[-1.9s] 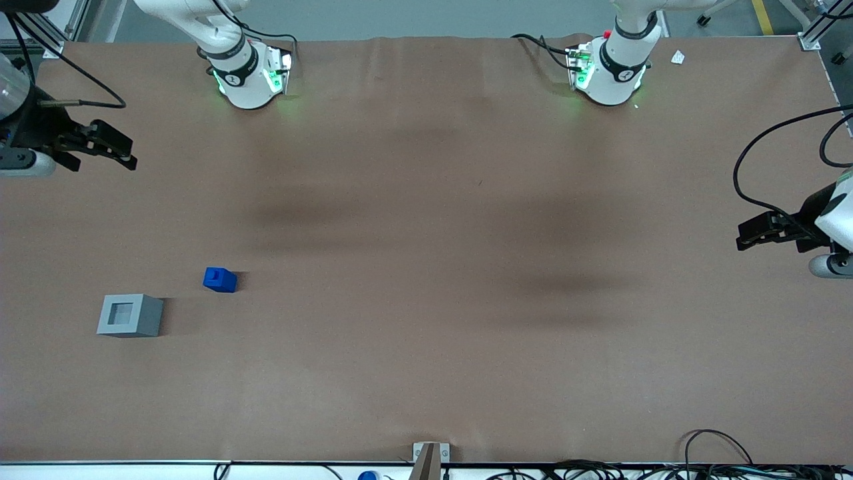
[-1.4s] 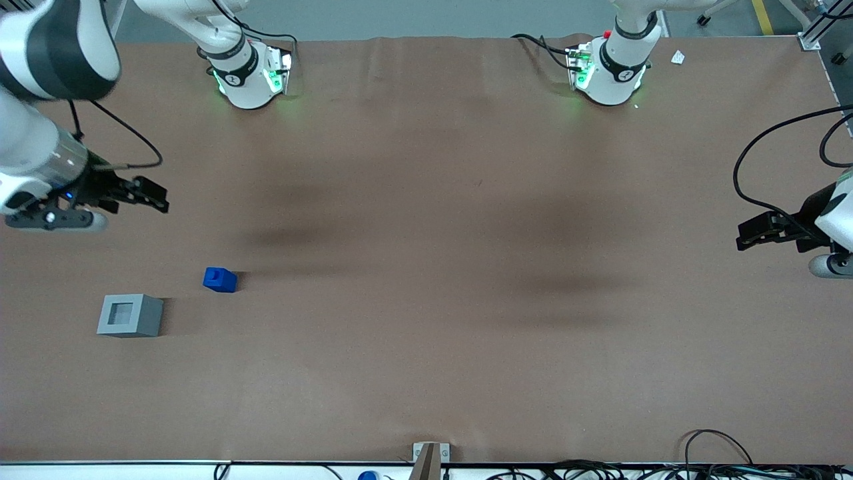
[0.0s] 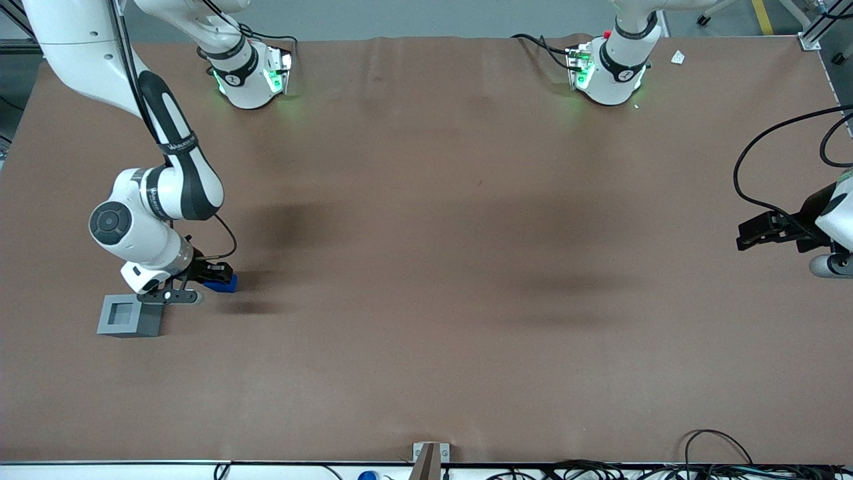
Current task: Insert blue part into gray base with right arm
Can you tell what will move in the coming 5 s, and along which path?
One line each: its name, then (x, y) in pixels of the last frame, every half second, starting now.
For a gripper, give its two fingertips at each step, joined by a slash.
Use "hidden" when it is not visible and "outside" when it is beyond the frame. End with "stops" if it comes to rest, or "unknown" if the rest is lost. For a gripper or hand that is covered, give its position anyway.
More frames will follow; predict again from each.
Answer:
blue part: (220, 280) (217, 279) (182, 281) (131, 284) (95, 290) (104, 303) (103, 309) stops
gripper: (203, 280)/(229, 280) (205, 280)/(223, 280) (179, 279)/(199, 280) (98, 280)/(120, 281) (78, 291)/(99, 293) (84, 307)/(105, 308) (86, 311)/(107, 311) stops

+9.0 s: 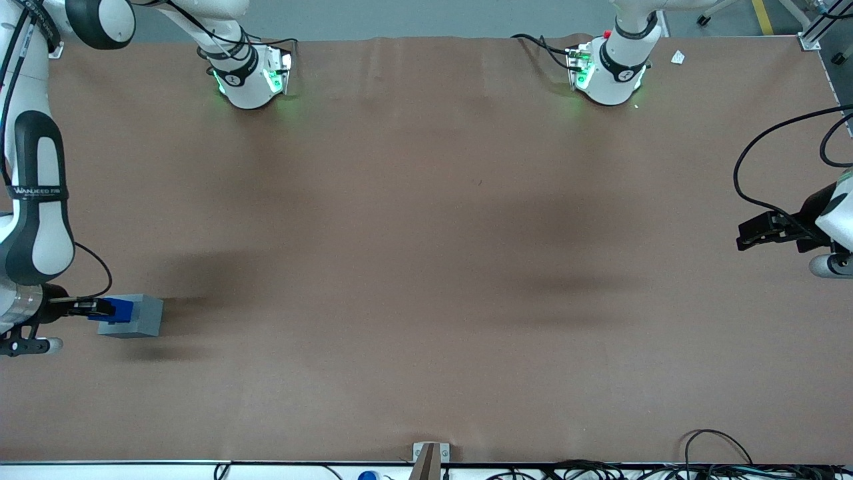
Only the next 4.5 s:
gripper: (93, 313)/(114, 312) (93, 313)/(114, 312) (93, 313)/(114, 312) (95, 317)/(116, 316) (92, 318)/(122, 316) (77, 306)/(116, 303) (51, 267)/(96, 264) (63, 225)/(112, 225) (72, 169)/(124, 166) (66, 138)/(119, 135)

